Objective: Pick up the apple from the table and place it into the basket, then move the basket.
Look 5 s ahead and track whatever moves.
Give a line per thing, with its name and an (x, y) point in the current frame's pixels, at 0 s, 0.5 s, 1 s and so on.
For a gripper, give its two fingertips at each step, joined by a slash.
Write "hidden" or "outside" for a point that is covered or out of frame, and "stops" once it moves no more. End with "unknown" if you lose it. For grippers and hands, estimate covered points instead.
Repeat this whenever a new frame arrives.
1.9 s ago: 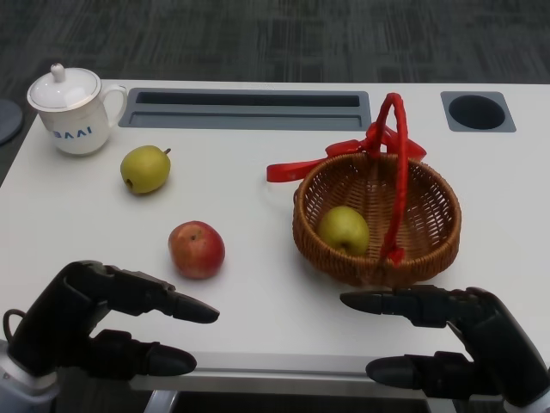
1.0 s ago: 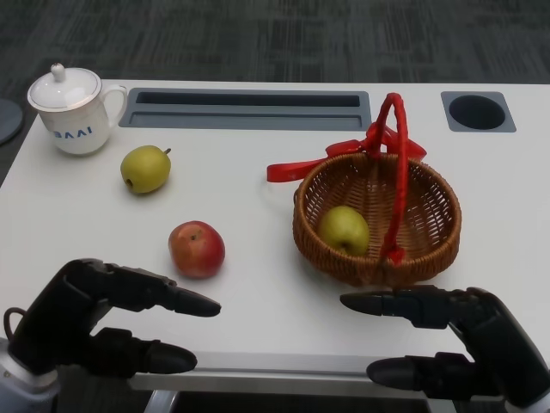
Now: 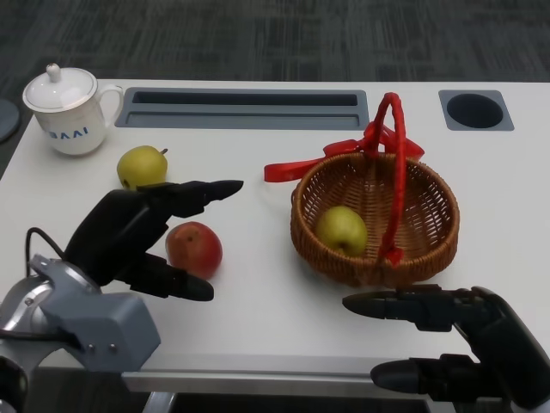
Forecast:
red apple: (194, 250) (196, 247) (193, 246) (196, 252) (195, 253) (198, 250) (204, 221) (224, 169) (297, 159) (327, 180) (342, 198)
left gripper: (212, 293)/(242, 183) (201, 310)/(224, 212) (197, 295)/(224, 202) (198, 275)/(221, 182) (212, 284)/(227, 206) (216, 276)/(229, 215) (221, 252)/(237, 183) (243, 211)/(258, 125) (309, 209)/(338, 115) (336, 231)/(368, 138) (345, 250)/(374, 122)
right gripper: (371, 374)/(343, 302) (371, 378)/(343, 303) (370, 379)/(341, 304) (369, 381)/(339, 307) (371, 388)/(341, 311) (374, 390)/(345, 311) (373, 390)/(342, 314) stops

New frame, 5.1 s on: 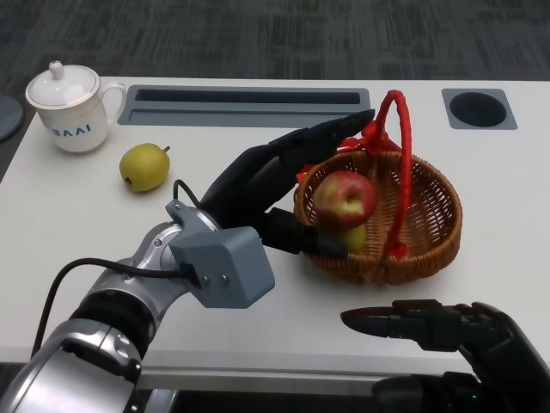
red apple: (345, 200) (402, 242) (394, 214) (391, 211) (394, 211) (393, 211) (394, 211) (394, 210) (391, 211) (396, 211) (398, 204)
wicker basket with red handle: (377, 209) (382, 208) (381, 209) (381, 209) (381, 209) (381, 209) (381, 209) (381, 209) (379, 210) (384, 211) (385, 200)
green pear: (341, 230) (347, 225) (345, 230) (345, 230) (345, 230) (345, 230) (345, 230) (345, 230) (344, 230) (349, 232) (350, 220)
left gripper: (346, 253)/(374, 113) (345, 261)/(373, 107) (313, 252)/(342, 124) (276, 270)/(307, 182) (235, 282)/(264, 207) (226, 281)/(252, 208) (226, 287)/(252, 215) (228, 293)/(254, 222) (232, 294)/(256, 224) (230, 300)/(254, 229) (226, 304)/(247, 233)
right gripper: (372, 391)/(341, 318) (374, 392)/(342, 317) (437, 365)/(407, 290) (453, 346)/(419, 277) (473, 305)/(436, 229) (470, 275)/(432, 208) (455, 249)/(416, 192) (434, 282)/(406, 231) (415, 298)/(370, 252) (413, 293)/(373, 250) (405, 278)/(378, 237)

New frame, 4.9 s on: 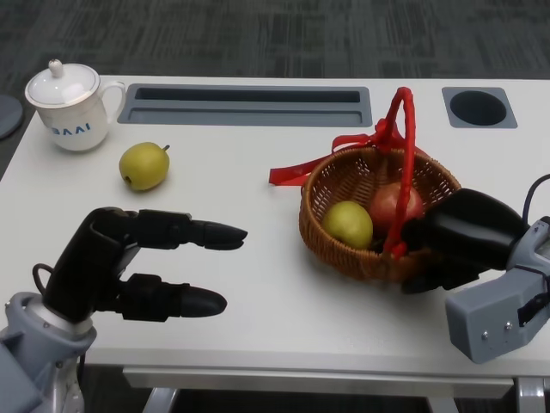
red apple: (396, 209) (407, 186) hidden hidden hidden (458, 186) (457, 189) (456, 193) (452, 196) (447, 199) (448, 200)
wicker basket with red handle: (382, 206) (394, 176) (420, 157) (442, 142) (437, 142) (439, 161) (440, 166) (440, 167) (434, 166) (426, 164) (427, 165)
green pear: (347, 226) (361, 195) hidden hidden hidden (429, 157) (419, 165) (407, 176) (401, 180) (396, 182) (397, 184)
left gripper: (226, 304)/(247, 233) (228, 304)/(248, 233) (217, 342)/(239, 270) (206, 380)/(228, 306) (206, 387)/(228, 313) (212, 376)/(235, 304) (218, 364)/(241, 292) (222, 353)/(246, 280) (226, 346)/(251, 274) (229, 339)/(254, 268) (223, 333)/(247, 260)
right gripper: (402, 288)/(376, 247) (416, 236)/(388, 196) (438, 195)/(414, 157) (452, 162)/(431, 126) (444, 161)/(420, 126) (429, 171)/(412, 128) (415, 184)/(400, 131) (401, 197)/(387, 133) (402, 247)/(376, 171) (406, 306)/(365, 218) (388, 313)/(350, 225)

